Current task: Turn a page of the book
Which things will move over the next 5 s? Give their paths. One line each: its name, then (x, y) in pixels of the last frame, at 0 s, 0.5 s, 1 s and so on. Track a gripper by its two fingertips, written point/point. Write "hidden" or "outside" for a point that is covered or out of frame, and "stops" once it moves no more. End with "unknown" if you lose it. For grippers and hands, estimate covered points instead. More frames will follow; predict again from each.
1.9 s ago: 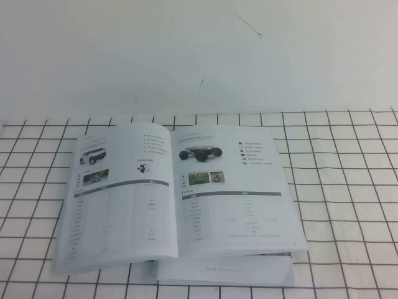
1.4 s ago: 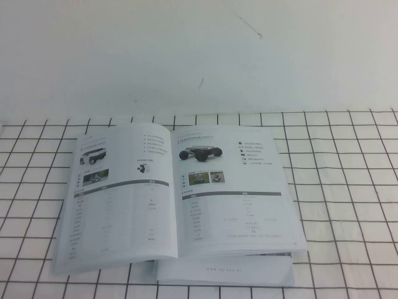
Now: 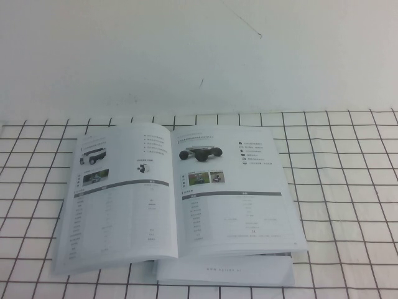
robot's left gripper: outside outside outside outside outside outside (108, 153)/(108, 153) (151, 198)/(151, 198) (152, 218)/(152, 218) stops
robot's right gripper: outside outside outside outside outside outside (361, 186)/(361, 186) (293, 171)/(303, 167) (278, 192)/(297, 187) (270, 198)/(290, 195) (268, 204)/(288, 202)

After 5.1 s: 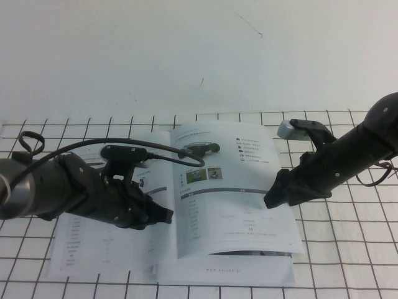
printed book page: (231, 186) (224, 179) (213, 164) (215, 156) (212, 159) (196, 153) (188, 150) (163, 153) (132, 160) (128, 173) (125, 186)
robot's left gripper: (152, 217)/(152, 217) (152, 217)/(152, 217) (152, 216)/(152, 216) (152, 183)/(152, 183) (171, 197)/(172, 197) (244, 233)/(244, 233) (230, 208)/(230, 208) (169, 196)/(169, 196) (147, 207)/(147, 207) (142, 225)/(142, 225) (148, 243)/(148, 243)
robot's right gripper: (267, 204)/(286, 202) (253, 198)/(270, 199) (232, 165)/(244, 171) (223, 149)/(231, 156) (220, 137)/(226, 144) (199, 134)/(205, 140) (193, 121)/(198, 129) (193, 96)/(197, 100) (236, 170)/(237, 169) (251, 201)/(251, 201) (263, 217)/(264, 217)

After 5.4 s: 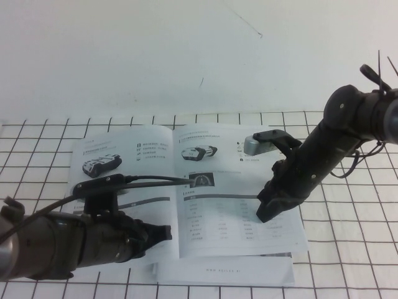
robot's left gripper: (147, 239)/(147, 239) (134, 201)/(134, 201) (137, 219)/(137, 219) (127, 121)/(127, 121) (146, 238)/(146, 238) (58, 231)/(58, 231) (42, 231)/(42, 231) (39, 235)/(39, 235) outside outside outside
robot's right gripper: (263, 221)/(263, 221) (260, 195)/(261, 195) (262, 207)/(262, 207) (319, 97)/(319, 97) outside outside outside stops

